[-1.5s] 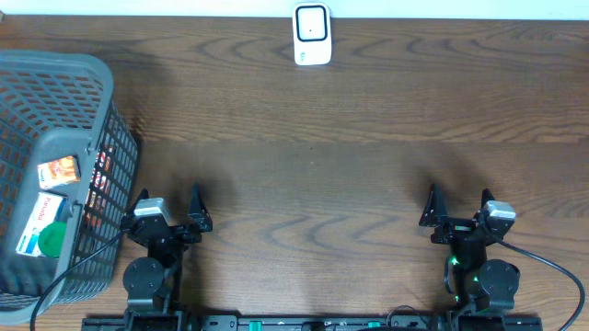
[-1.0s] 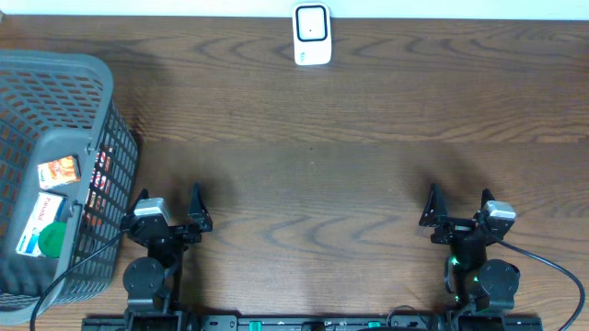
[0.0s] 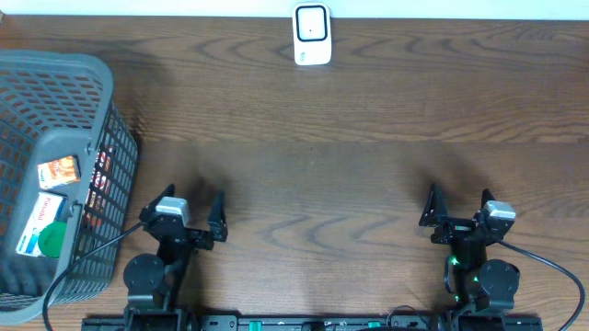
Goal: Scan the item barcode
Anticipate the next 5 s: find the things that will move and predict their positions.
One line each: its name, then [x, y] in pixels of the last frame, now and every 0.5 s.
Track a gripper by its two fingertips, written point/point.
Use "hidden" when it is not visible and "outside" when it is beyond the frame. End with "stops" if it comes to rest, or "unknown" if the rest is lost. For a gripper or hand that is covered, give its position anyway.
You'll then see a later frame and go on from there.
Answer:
robot's left gripper: [174, 187]/[220, 194] [189, 166]/[235, 182] [190, 152]/[236, 163] [24, 118]/[84, 77] outside [19, 244]/[30, 193] [43, 252]/[55, 206] [49, 262]/[60, 215] [72, 269]/[79, 224] [72, 266]/[80, 222] [69, 265]/[77, 221]

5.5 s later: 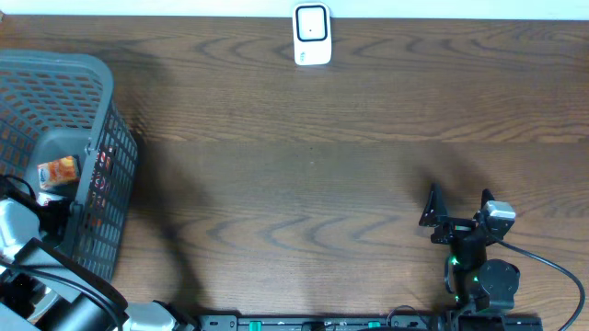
robot's left gripper: [72, 264]/[81, 221] [54, 249]/[60, 218] [37, 132]/[39, 97] [240, 118]/[269, 103] [300, 161]/[327, 169] [299, 160]/[332, 178] [293, 116]/[334, 147] [5, 115]/[70, 73] [3, 200]/[11, 145] [47, 191]/[56, 150] [71, 190]/[76, 151]

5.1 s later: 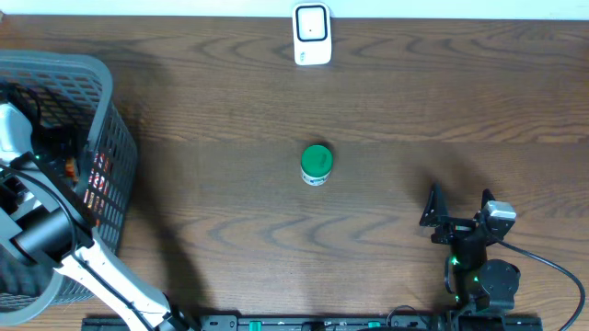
small orange packet: [58, 172] hidden hidden hidden hidden hidden [358, 168] stops
robot's left gripper: [72, 185]/[76, 154] [74, 182]/[77, 166] [38, 115]/[43, 90] [302, 114]/[326, 107] [350, 170]/[370, 169] [349, 161]/[393, 163] [108, 47]/[173, 19] [23, 193]/[22, 135] [56, 190]/[91, 158] [79, 182]/[119, 158] [88, 189]/[127, 168]

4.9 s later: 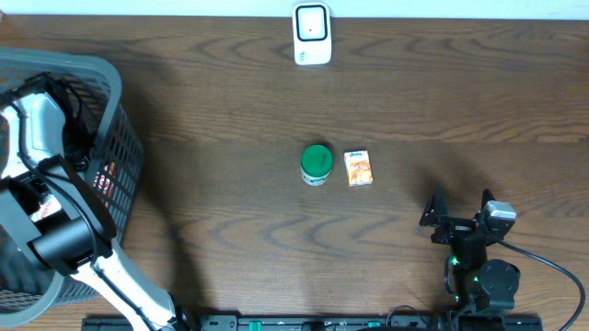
red Top chocolate bar: [101, 191] [103, 181] [57, 161] [141, 164] [224, 168] [278, 171] stops
robot's left gripper: [86, 188]/[125, 166] [111, 185]/[120, 179] [52, 148]/[55, 146] [183, 86]/[186, 85] [226, 155]/[228, 154] [274, 172]/[275, 167] [263, 167]/[278, 134] [107, 69]/[162, 38] outside [1, 212]/[34, 169] [29, 206]/[74, 181]

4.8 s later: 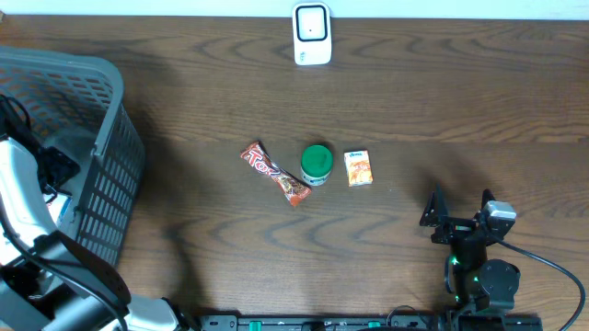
white Panadol box: [45, 222] [45, 222] [45, 222] [42, 222] [41, 221] [41, 211] [28, 185] [27, 124] [153, 108] [237, 130] [255, 162]
robot's left gripper: [21, 213]/[62, 181] [25, 202]/[73, 183] [11, 212]/[59, 194] [28, 212]/[71, 196] [42, 212]/[70, 202] [51, 203]/[71, 196] [17, 157]/[42, 151] outside/[23, 85] [143, 64]/[158, 62] [241, 113]/[260, 106] [236, 147]/[248, 131]

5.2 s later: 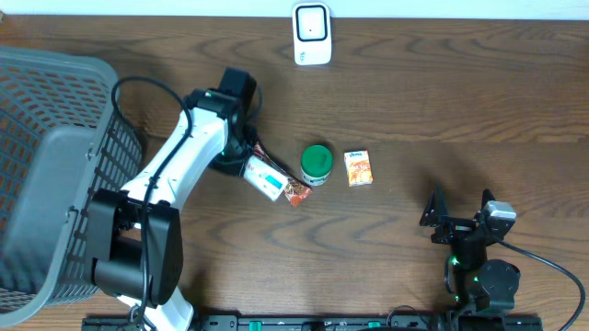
white Panadol box: [258, 173] [251, 200] stops
robot's left gripper: [234, 170]/[242, 152] [229, 207]/[234, 169] [216, 157]/[236, 117] [119, 104]/[181, 91] [67, 201]/[131, 186] [75, 231]/[136, 219] [79, 234]/[139, 221] [87, 245]/[145, 232] stops
robot's right gripper: [436, 184]/[482, 190] [436, 184]/[482, 190] [436, 184]/[482, 190] [459, 181]/[505, 195] [432, 184]/[476, 188] [418, 184]/[450, 187] [392, 126]/[427, 145] [349, 150]/[367, 184] [365, 148]/[372, 193] [361, 145]/[368, 186] [354, 154]/[362, 192]

